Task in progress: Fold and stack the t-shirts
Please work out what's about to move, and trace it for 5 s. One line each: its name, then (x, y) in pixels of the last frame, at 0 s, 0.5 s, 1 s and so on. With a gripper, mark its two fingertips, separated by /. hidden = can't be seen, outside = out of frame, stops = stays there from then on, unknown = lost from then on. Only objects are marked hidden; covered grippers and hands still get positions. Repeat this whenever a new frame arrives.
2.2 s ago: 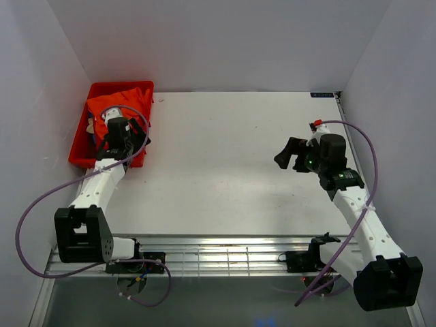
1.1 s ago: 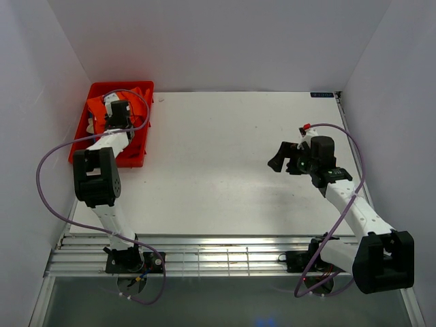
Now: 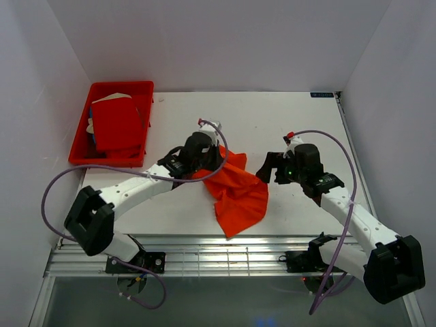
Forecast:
orange t-shirt: (234, 189) (241, 191) (245, 193) (244, 192) (243, 192) (243, 192) (243, 192) (243, 192) (243, 192) (241, 188) (237, 167)
robot's left gripper: (222, 159)/(222, 159) (244, 156)/(250, 157) (218, 153)/(239, 157) (181, 151)/(200, 149) (182, 153)/(199, 150) (185, 152)/(201, 150) (185, 155)/(201, 153) (186, 155)/(200, 153) (192, 154)/(199, 154) (193, 154)/(193, 154) (182, 107)/(182, 107)
robot's right gripper: (257, 173)/(275, 172) (258, 179)/(277, 177) (249, 192)/(265, 189) (217, 175)/(231, 170) (223, 179)/(225, 178) (216, 184)/(232, 178) (216, 180)/(228, 175) (223, 174)/(223, 174) (232, 171)/(232, 171) (238, 175)/(238, 175) (279, 132)/(279, 132)

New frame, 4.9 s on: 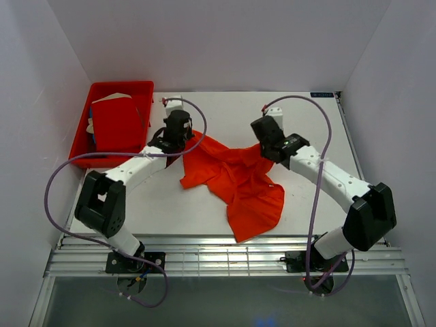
orange t-shirt: (236, 181) (240, 108) (237, 146) (244, 179) (246, 153) (244, 108) (232, 161) (230, 166) stops
robot's left gripper: (185, 127)/(185, 127) (161, 79)/(161, 79) (132, 124)/(132, 124) (158, 130)/(158, 130) (184, 79)/(184, 79) (182, 121)/(182, 121) (171, 182)/(171, 182) (163, 176)/(166, 176) (177, 161)/(177, 161) stops
robot's right gripper: (270, 148)/(270, 148) (301, 70)/(301, 70) (329, 124)/(329, 124) (318, 136)/(319, 136) (298, 71)/(298, 71) (289, 116)/(290, 116) (284, 188)/(285, 187) (280, 191)/(302, 186) (277, 162)/(277, 162) (286, 144)/(286, 144) (286, 142)/(286, 142)

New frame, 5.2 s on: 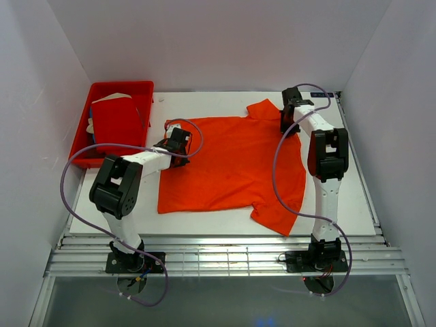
robot's left gripper: (180, 162)/(180, 162) (179, 143)/(179, 143) (156, 118)/(167, 114) (161, 117)/(171, 114) (156, 112)/(167, 108) (164, 123)/(175, 118) (163, 124)/(172, 120) (164, 121)/(170, 119) (166, 120)/(168, 120) stops
robot's right gripper: (287, 137)/(288, 137) (283, 129)/(295, 129) (277, 102)/(294, 102) (274, 98)/(290, 100) (274, 90)/(289, 95) (274, 108)/(286, 112) (273, 111)/(284, 114) (272, 111)/(281, 113) (275, 111)/(278, 112) (277, 111)/(277, 112) (279, 107)/(279, 107)

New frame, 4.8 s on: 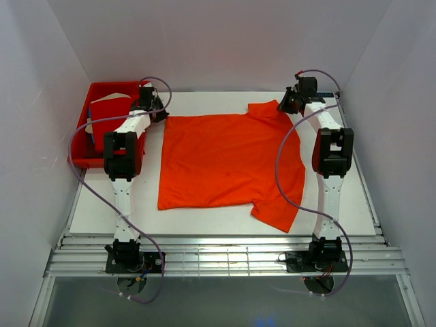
orange t-shirt: (234, 162) (234, 167) (234, 172) (234, 176) (238, 178) (239, 179) (239, 180) (239, 179) (240, 172) (238, 163) (238, 163)
robot's left gripper: (167, 117)/(167, 117) (164, 120)/(164, 120) (162, 132)/(162, 132) (159, 143)/(159, 143) (163, 157)/(163, 157) (156, 164)/(166, 161) (169, 137)/(169, 137) (174, 149)/(174, 149) (174, 142)/(174, 142) (173, 133)/(173, 133) (211, 121)/(219, 119)
robot's right gripper: (278, 109)/(278, 109) (279, 124)/(279, 124) (282, 136)/(282, 136) (286, 150)/(286, 150) (292, 158)/(292, 158) (295, 166)/(302, 167) (297, 143)/(297, 143) (295, 153)/(295, 153) (297, 147)/(297, 147) (294, 138)/(295, 138) (286, 126)/(293, 127)

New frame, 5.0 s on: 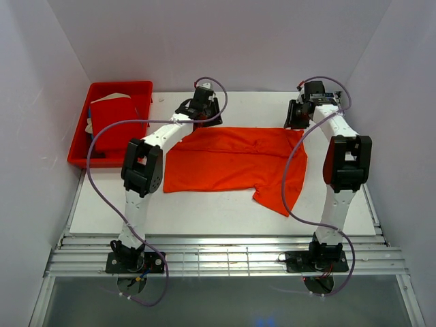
robot's left gripper: (212, 123)/(220, 121) (198, 141)/(202, 140) (185, 137)/(189, 136) (166, 137)/(169, 136) (163, 139)/(166, 137) (162, 140)/(165, 139) (163, 141)/(166, 140) (162, 141)/(167, 139) (165, 136)/(168, 135) (173, 137)/(173, 137) (174, 148)/(174, 148)
robot's right gripper: (285, 127)/(292, 128) (280, 134)/(286, 134) (281, 133)/(286, 134) (282, 134)/(287, 135) (284, 137)/(284, 137) (289, 139)/(289, 139) (284, 162)/(284, 162) (281, 176)/(288, 176) (281, 154)/(281, 154) (289, 153)/(289, 153) (291, 156)/(291, 156)

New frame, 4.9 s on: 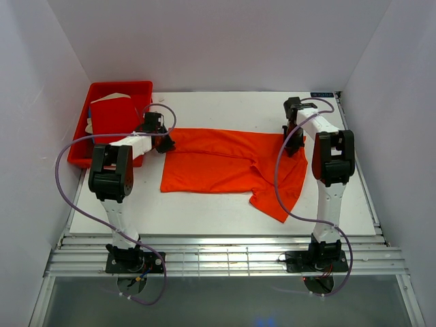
orange t-shirt: (237, 166) (239, 161) (239, 154) (238, 149) (238, 149) (238, 149) (238, 149) (239, 148) (239, 147) (236, 141) (235, 135)
robot's left gripper: (174, 148)/(174, 148) (173, 146)/(173, 146) (176, 138)/(176, 138) (166, 118)/(178, 113) (161, 171)/(171, 168) (164, 176)/(173, 173) (164, 178)/(172, 176) (167, 173)/(170, 172) (168, 170)/(168, 170) (173, 143)/(173, 143) (171, 133)/(171, 133)
robot's right gripper: (290, 156)/(290, 156) (293, 150)/(293, 150) (290, 140)/(290, 140) (294, 117)/(303, 118) (278, 174)/(289, 174) (281, 183)/(291, 184) (283, 193)/(293, 194) (285, 195)/(286, 195) (289, 189)/(289, 189) (290, 159)/(290, 159) (295, 133)/(295, 133)

